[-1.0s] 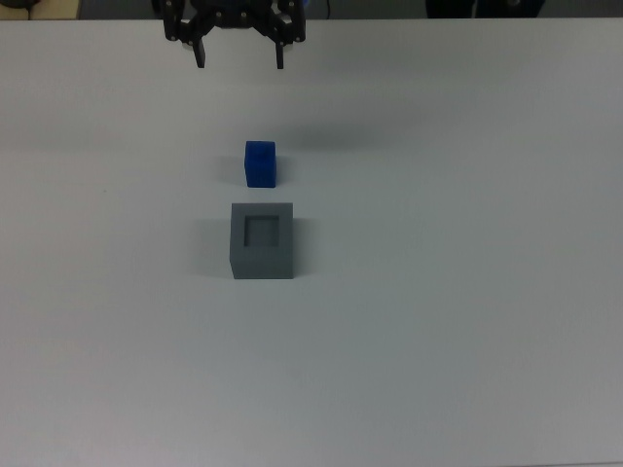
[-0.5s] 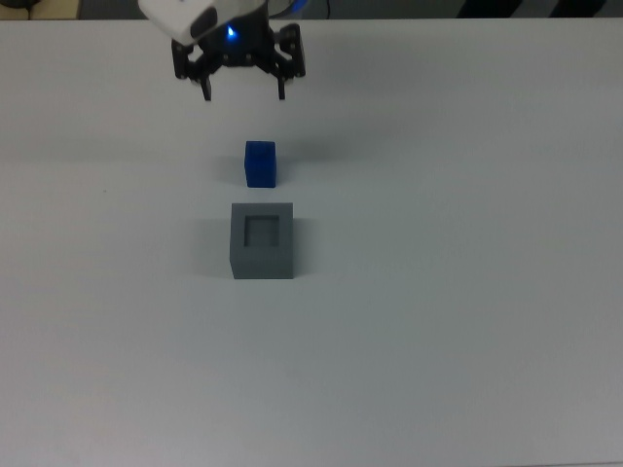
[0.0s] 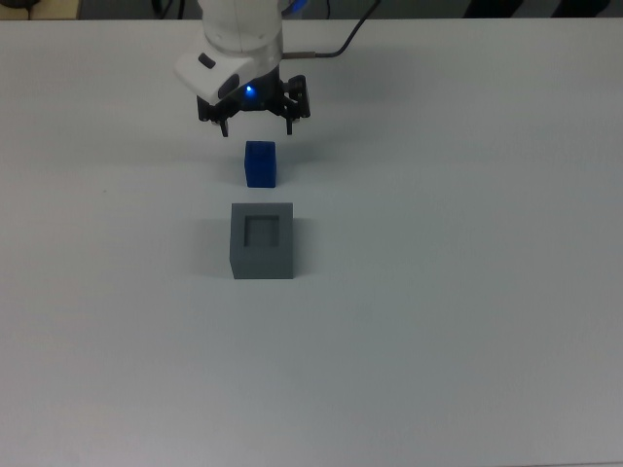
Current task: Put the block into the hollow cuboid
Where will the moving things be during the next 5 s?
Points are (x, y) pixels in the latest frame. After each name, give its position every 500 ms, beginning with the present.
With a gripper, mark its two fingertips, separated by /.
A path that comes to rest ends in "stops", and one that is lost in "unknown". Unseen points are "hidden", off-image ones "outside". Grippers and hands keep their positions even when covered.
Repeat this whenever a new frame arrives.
blue block: (261, 164) (261, 164) (261, 164) (263, 164) (262, 165) (252, 160) (245, 171) (253, 213) (256, 219) (260, 219) (261, 224)
gripper: (230, 131)/(288, 129) (232, 142)/(287, 140) (241, 161)/(280, 159) (249, 154)/(285, 152) (251, 158)/(280, 157) (245, 159)/(275, 158) (224, 146)/(259, 146) (235, 201)/(269, 202) (239, 209)/(273, 210) (243, 210)/(278, 209) (245, 215)/(278, 213)

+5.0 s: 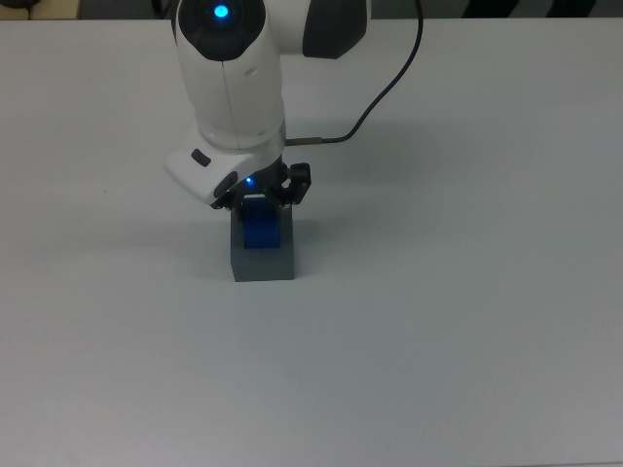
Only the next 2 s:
gripper: (245, 215)/(278, 213) (231, 214)/(290, 210) (201, 115)/(273, 117) (186, 42)/(260, 46) (182, 42)/(256, 46)

